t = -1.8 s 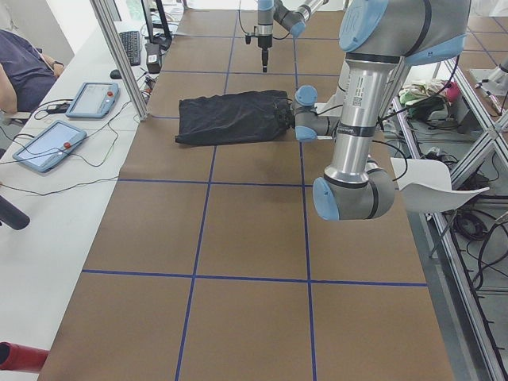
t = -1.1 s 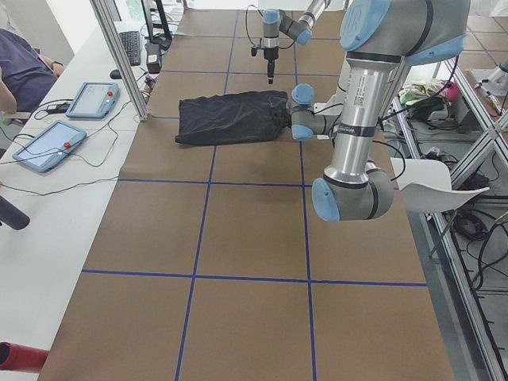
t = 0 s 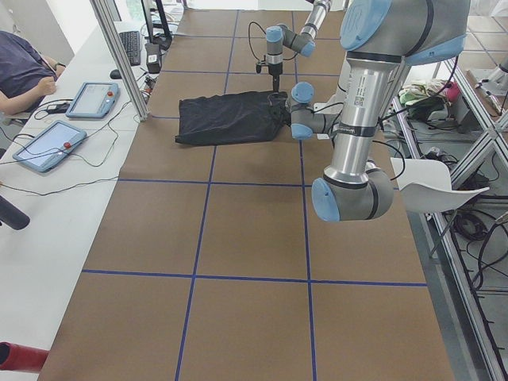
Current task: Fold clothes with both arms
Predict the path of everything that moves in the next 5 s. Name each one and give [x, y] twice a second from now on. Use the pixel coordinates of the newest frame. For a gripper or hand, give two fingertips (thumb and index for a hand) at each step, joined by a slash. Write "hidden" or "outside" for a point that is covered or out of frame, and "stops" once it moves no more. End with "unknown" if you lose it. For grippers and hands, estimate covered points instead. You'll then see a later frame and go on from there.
black shirt: [233, 117] [233, 117] [233, 117] [233, 117] [233, 117] [233, 117] [237, 116] [246, 114] [254, 112] [250, 109] [246, 106]
stick with green handle: [46, 64] [47, 64] [46, 60] [45, 54] [48, 52] [53, 50] [54, 46] [52, 40] [50, 34] [25, 44] [2, 53]
hand on the left: [52, 79]/[56, 83] [54, 75]/[57, 79] [55, 72]/[59, 76] [56, 71]/[60, 75] [53, 69]/[58, 72] [51, 66]/[57, 70] [50, 64]/[55, 69] [49, 63]/[55, 68] [47, 63]/[54, 67] [27, 57]/[34, 58] [9, 52]/[15, 50]
hand on the right: [57, 71]/[61, 75] [57, 69]/[61, 73] [55, 67]/[59, 71] [52, 64]/[55, 68] [52, 63]/[55, 68] [52, 62]/[56, 67] [52, 61]/[56, 66] [50, 60]/[55, 65] [49, 60]/[54, 64] [57, 64]/[61, 68] [63, 68]/[67, 71]
robot's left gripper: [284, 120]/[284, 120] [284, 120]/[283, 119] [284, 120]/[284, 120] [284, 120]/[284, 119] [284, 120]/[283, 120] [283, 120]/[283, 120] [282, 120]/[282, 119] [290, 122]/[290, 122] [301, 125]/[301, 124] [305, 109]/[304, 108] [284, 92]/[283, 92]
robot's right gripper: [277, 97]/[278, 89] [278, 97]/[278, 89] [280, 98]/[280, 90] [281, 98]/[281, 93] [281, 98]/[281, 94] [281, 96]/[281, 96] [288, 91]/[288, 91] [305, 88]/[305, 88] [311, 87]/[311, 87] [299, 78]/[299, 78] [280, 62]/[280, 61]

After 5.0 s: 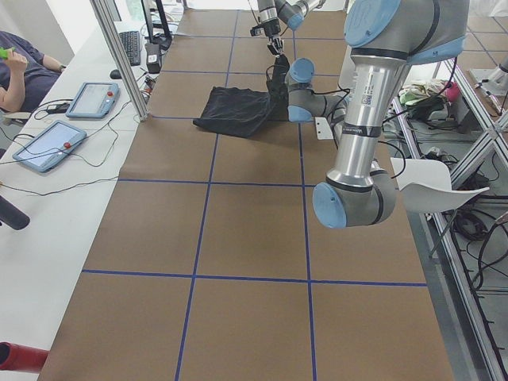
black shirt: [247, 106] [239, 106] [232, 107] [228, 107] [227, 107] [224, 107] stops
robot's left gripper: [287, 94]/[286, 93] [248, 89]/[248, 89] [221, 97]/[221, 96] [211, 103]/[211, 103] [202, 106]/[201, 106] [196, 109]/[196, 109] [192, 104]/[191, 104] [185, 110]/[179, 97] [189, 119]/[183, 101] [200, 131]/[196, 112] [208, 149]/[206, 129]
robot's right gripper: [282, 62]/[282, 62] [259, 60]/[259, 60] [235, 64]/[235, 64] [223, 68]/[223, 68] [216, 73]/[217, 73] [214, 75]/[215, 75] [213, 75]/[214, 75] [205, 70]/[212, 68] [202, 72]/[214, 69] [207, 89]/[218, 84] [220, 106]/[226, 96]

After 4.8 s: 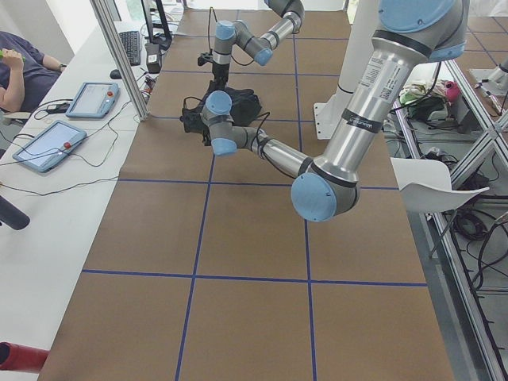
robot's left gripper: [205, 141]/[202, 121] [211, 158]/[210, 137] [212, 161]/[211, 140] [212, 162]/[211, 141] [212, 162]/[210, 141] [212, 162]/[210, 141] [212, 162]/[210, 141] [212, 162]/[210, 140] [212, 160]/[210, 139] [212, 157]/[210, 136] [212, 153]/[209, 132]
robot's right gripper: [215, 100]/[222, 92] [230, 115]/[232, 103] [236, 122]/[234, 109] [236, 128]/[234, 115] [238, 130]/[236, 118] [241, 131]/[239, 121] [242, 130]/[240, 121] [239, 124]/[239, 124] [236, 117]/[236, 116] [227, 98]/[227, 98] [214, 79]/[214, 79]

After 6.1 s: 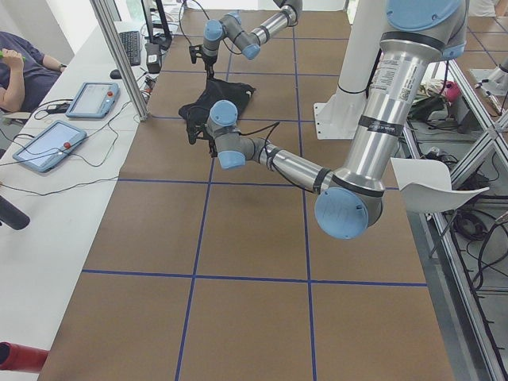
hand on the left: [4, 53]/[7, 50] [4, 53]/[7, 50] [4, 53]/[7, 50] [4, 53]/[7, 50] [4, 53]/[7, 50] [4, 53]/[8, 50] [5, 54]/[8, 50] [6, 54]/[9, 50] [12, 56]/[15, 52] [16, 57]/[20, 53] [17, 58]/[21, 54]
robot's left gripper: [211, 151]/[208, 130] [205, 154]/[204, 132] [179, 174]/[187, 153] [157, 201]/[170, 180] [158, 208]/[171, 186] [166, 228]/[177, 204] [169, 245]/[183, 222] [178, 261]/[191, 238] [194, 269]/[208, 245] [215, 268]/[224, 241] [219, 273]/[226, 245]
robot's right gripper: [209, 77]/[208, 69] [202, 59]/[201, 48] [213, 30]/[213, 21] [230, 12]/[229, 5] [238, 8]/[237, 1] [243, 8]/[243, 1] [244, 8]/[244, 1] [246, 9]/[246, 2] [249, 10]/[250, 4] [251, 11]/[252, 5] [253, 12]/[255, 6]

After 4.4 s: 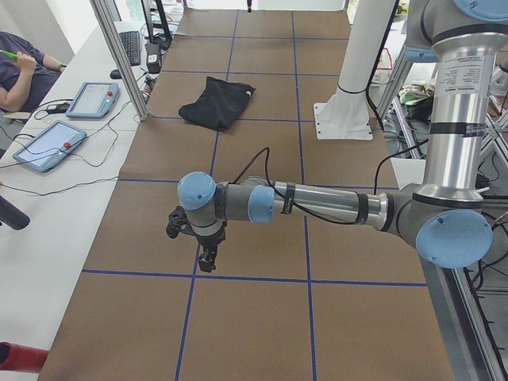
hand on the left: [16, 57]/[20, 53] [17, 58]/[21, 54] [18, 58]/[23, 54] [23, 61]/[28, 57] [27, 64]/[32, 59] [24, 63]/[29, 58] [24, 63]/[30, 58] [28, 65]/[34, 60] stops

